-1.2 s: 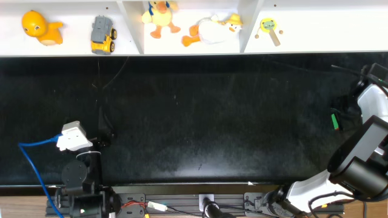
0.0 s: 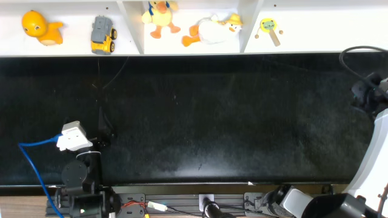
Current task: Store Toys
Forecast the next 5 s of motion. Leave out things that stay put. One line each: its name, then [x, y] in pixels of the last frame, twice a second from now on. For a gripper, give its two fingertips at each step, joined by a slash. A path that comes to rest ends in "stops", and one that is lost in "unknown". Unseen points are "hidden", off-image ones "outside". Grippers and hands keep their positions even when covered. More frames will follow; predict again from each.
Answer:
multicolored puzzle cube: hidden hidden hidden [354, 22] [340, 25] [335, 26] [334, 30] stops
robot's right gripper: [360, 88]/[372, 101] [360, 49]/[377, 55] [353, 30]/[372, 31] [340, 21]/[358, 20] [327, 21]/[344, 20] [325, 25]/[341, 24] [323, 27]/[345, 26] [320, 32]/[349, 35] [321, 47]/[354, 51] [299, 71]/[336, 68] [289, 89]/[326, 85]

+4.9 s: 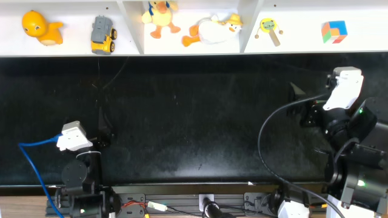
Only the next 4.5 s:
robot's right gripper: [289, 88]/[327, 84] [288, 89]/[325, 86] [275, 99]/[311, 99] [267, 110]/[298, 110] [262, 110]/[292, 108] stops

